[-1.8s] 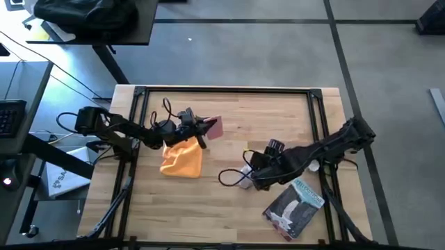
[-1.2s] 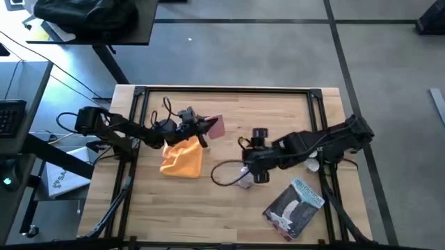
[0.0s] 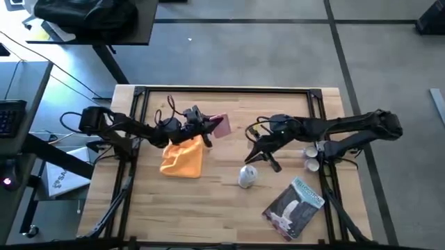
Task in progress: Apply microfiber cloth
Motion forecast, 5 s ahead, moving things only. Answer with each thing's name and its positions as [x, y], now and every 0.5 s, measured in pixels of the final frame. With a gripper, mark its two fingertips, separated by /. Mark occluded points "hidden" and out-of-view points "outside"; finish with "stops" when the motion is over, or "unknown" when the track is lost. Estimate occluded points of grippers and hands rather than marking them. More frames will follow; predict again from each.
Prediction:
pink smartphone: [220, 126] [223, 125] [226, 124] [229, 124] [231, 125] [232, 128] [235, 131] [234, 122] [225, 131] [234, 134] [227, 126]
left gripper: [224, 118]/[221, 117] [227, 118]/[225, 116] [229, 115]/[226, 113] [231, 114]/[228, 113] [232, 114]/[229, 113] [233, 116]/[230, 115] [236, 120]/[234, 119] [234, 110]/[232, 109] [227, 121]/[225, 119] [237, 124]/[235, 123] [233, 124]/[231, 122]

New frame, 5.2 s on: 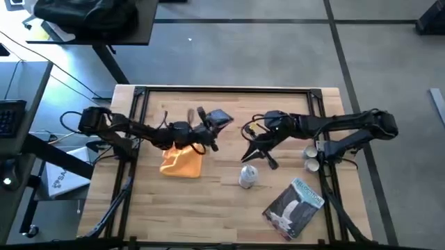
pink smartphone: [220, 120] [211, 122] [216, 126] [220, 128] [223, 129] [226, 131] [230, 136] [234, 140] [232, 137] [225, 130] [220, 137]
left gripper: [227, 123]/[225, 121] [215, 128]/[216, 131] [222, 134]/[223, 136] [226, 137]/[227, 139] [230, 139]/[231, 141] [234, 142]/[235, 143] [236, 147]/[237, 149] [238, 152]/[239, 154] [238, 148]/[239, 150] [234, 141]/[235, 142] [224, 148]/[225, 150]

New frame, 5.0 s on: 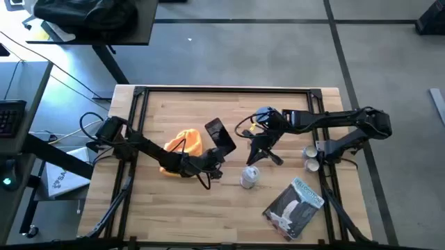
pink smartphone: [220, 137] [230, 142] [234, 147] [236, 151] [235, 151] [232, 146] [230, 150] [228, 146] [222, 152] [215, 166] [212, 184]
left gripper: [224, 148]/[225, 150] [234, 154]/[234, 156] [237, 159]/[237, 160] [238, 163]/[238, 165] [237, 163]/[237, 165] [235, 158]/[236, 160] [234, 160]/[235, 162] [233, 152]/[234, 154] [228, 154]/[228, 155] [224, 167]/[222, 165] [223, 180]/[222, 177]
right gripper: [246, 164]/[248, 166] [246, 164]/[248, 166] [246, 164]/[248, 166] [246, 164]/[248, 166] [246, 164]/[248, 166] [245, 163]/[247, 165] [245, 163]/[247, 165] [244, 162]/[246, 164] [250, 166]/[254, 170] [260, 171]/[264, 183] [261, 179]/[264, 188]

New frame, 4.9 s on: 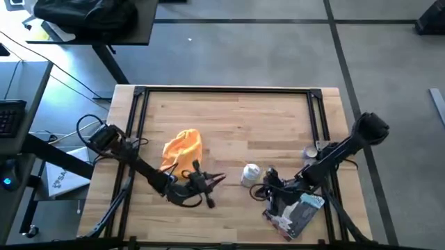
pink smartphone: [214, 181] [201, 195] [188, 209] [188, 208] [205, 199] [212, 200] [216, 198] [217, 194] [219, 190] [221, 186] [223, 181]
white squeeze bottle: [250, 175] [243, 162] [236, 149] [227, 131] stops
left gripper: [226, 176]/[225, 174] [211, 192]/[210, 189] [197, 208]/[195, 203] [195, 205]/[193, 201] [217, 198]/[216, 194] [218, 199]/[218, 194] [220, 197]/[220, 192] [221, 194]/[221, 188] [217, 187]/[216, 181] [207, 175]/[203, 169] [196, 162]/[190, 157]
right gripper: [265, 182]/[267, 192] [247, 168]/[254, 171] [229, 153]/[241, 151] [222, 141]/[234, 140] [236, 197]/[234, 207] [230, 197]/[229, 208] [224, 195]/[224, 206] [218, 192]/[219, 200] [217, 188]/[217, 195] [221, 183]/[222, 189] [225, 178]/[226, 183]

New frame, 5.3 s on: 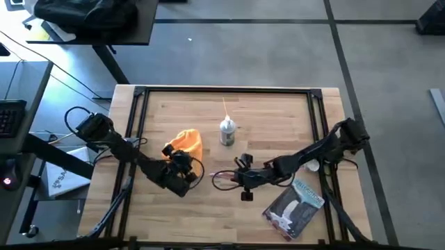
pink smartphone: [224, 178] [223, 175] [222, 171] [218, 168] [216, 169] [217, 170] [214, 168] stops
orange microfiber cloth: [183, 155] [191, 162] [200, 172] [208, 180] [209, 180] [208, 180] [212, 183] [213, 175] [210, 169] [208, 172] [210, 174]
left gripper: [189, 155]/[181, 150] [193, 162]/[189, 159] [197, 171]/[196, 169] [208, 177]/[207, 174] [210, 176]/[209, 173] [208, 177]/[206, 174] [217, 182]/[215, 179] [219, 172]/[217, 169] [213, 164]/[211, 161] [209, 170]/[208, 167] [213, 173]/[211, 170]
right gripper: [228, 175]/[229, 180] [228, 173]/[228, 179] [227, 172]/[227, 177] [221, 171]/[221, 174] [219, 172]/[219, 175] [219, 173]/[219, 176] [218, 171]/[218, 175] stops

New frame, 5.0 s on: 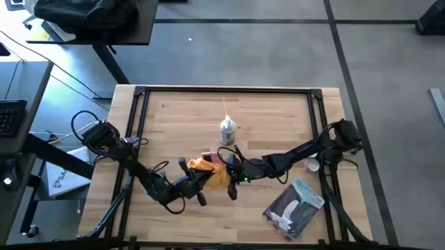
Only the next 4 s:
orange microfiber cloth: [210, 174] [207, 167] [206, 167] [204, 169] [209, 173] [213, 178] [215, 179] [215, 176] [218, 179]
left gripper: [213, 173]/[211, 170] [204, 158]/[202, 156] [206, 162]/[204, 160] [210, 171]/[209, 168] [216, 176]/[214, 173] [221, 182]/[220, 178] [224, 181]/[223, 178] [224, 176]/[223, 173] [227, 181]/[226, 178]
right gripper: [217, 169]/[217, 173] [216, 177]/[215, 182] [218, 177]/[217, 181] [220, 174]/[220, 177] stops

